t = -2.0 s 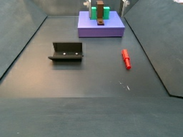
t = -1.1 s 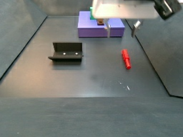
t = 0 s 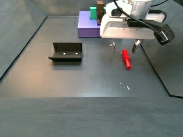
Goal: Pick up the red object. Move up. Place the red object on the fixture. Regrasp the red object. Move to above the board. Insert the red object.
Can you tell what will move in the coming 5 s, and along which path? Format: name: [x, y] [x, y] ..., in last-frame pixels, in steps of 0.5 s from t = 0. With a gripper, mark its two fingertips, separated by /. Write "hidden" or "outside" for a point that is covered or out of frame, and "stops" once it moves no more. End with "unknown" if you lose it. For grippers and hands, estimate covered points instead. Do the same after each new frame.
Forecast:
red stepped peg: [126, 59] [125, 59] [125, 59] [125, 58] [124, 58] [127, 50] [128, 48] [124, 48] [117, 47] [106, 43] [96, 41]
gripper: [112, 51]/[132, 52] [112, 54]/[131, 55] [117, 54]/[126, 55] [118, 54]/[126, 54] [117, 54]/[125, 54] [119, 45]/[128, 46] [120, 44]/[129, 45] [119, 45]/[128, 46] [110, 42]/[119, 43] [100, 39]/[109, 41] [92, 37]/[101, 38]

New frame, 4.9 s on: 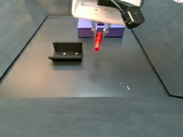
red stepped peg: [98, 41] [89, 40] [80, 38] [71, 37] [65, 37] [61, 37] [62, 40] [64, 42] [64, 44] stops
gripper: [93, 37]/[102, 39] [86, 35]/[95, 36] [76, 34]/[85, 35] [68, 32]/[77, 34] [62, 30]/[71, 31] [56, 29]/[65, 30] [57, 31]/[66, 32] [59, 35]/[68, 36] [59, 38]/[68, 39] stops

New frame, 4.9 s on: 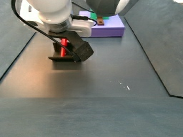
gripper: [59, 37]/[68, 38] [59, 38]/[68, 39] [54, 36]/[74, 39] [55, 20]/[78, 23] [51, 14]/[74, 16] [45, 16]/[68, 16] [45, 14]/[69, 14] [45, 14]/[68, 15] [47, 22]/[69, 23] [49, 26]/[71, 27] [52, 34]/[72, 36]

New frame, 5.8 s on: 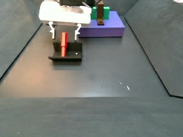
red stepped peg: [64, 44] [65, 43] [66, 43] [66, 39] [60, 20] [55, 1] hidden hidden hidden hidden hidden
gripper: [54, 39]/[74, 40] [60, 39]/[70, 40] [61, 39]/[70, 40] [62, 37]/[71, 38] [58, 27]/[68, 28] outside outside outside outside outside outside

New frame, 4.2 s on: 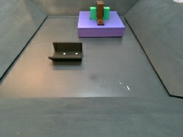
red stepped peg: hidden hidden hidden hidden [103, 2] [103, 5] [103, 7] [101, 9] [100, 11] [101, 12] [101, 15]
gripper: outside outside outside outside outside outside [98, 2]/[106, 1] [96, 4]/[103, 4] [96, 5]/[103, 5] [95, 7]/[103, 6] [96, 10]/[104, 9]

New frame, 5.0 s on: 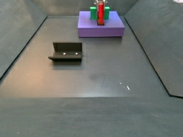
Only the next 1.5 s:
red stepped peg: [101, 15] [101, 18] [100, 19] [100, 20]
gripper: [96, 10]/[104, 9] [96, 13]/[103, 12] [95, 14]/[102, 13] [95, 16]/[102, 15]

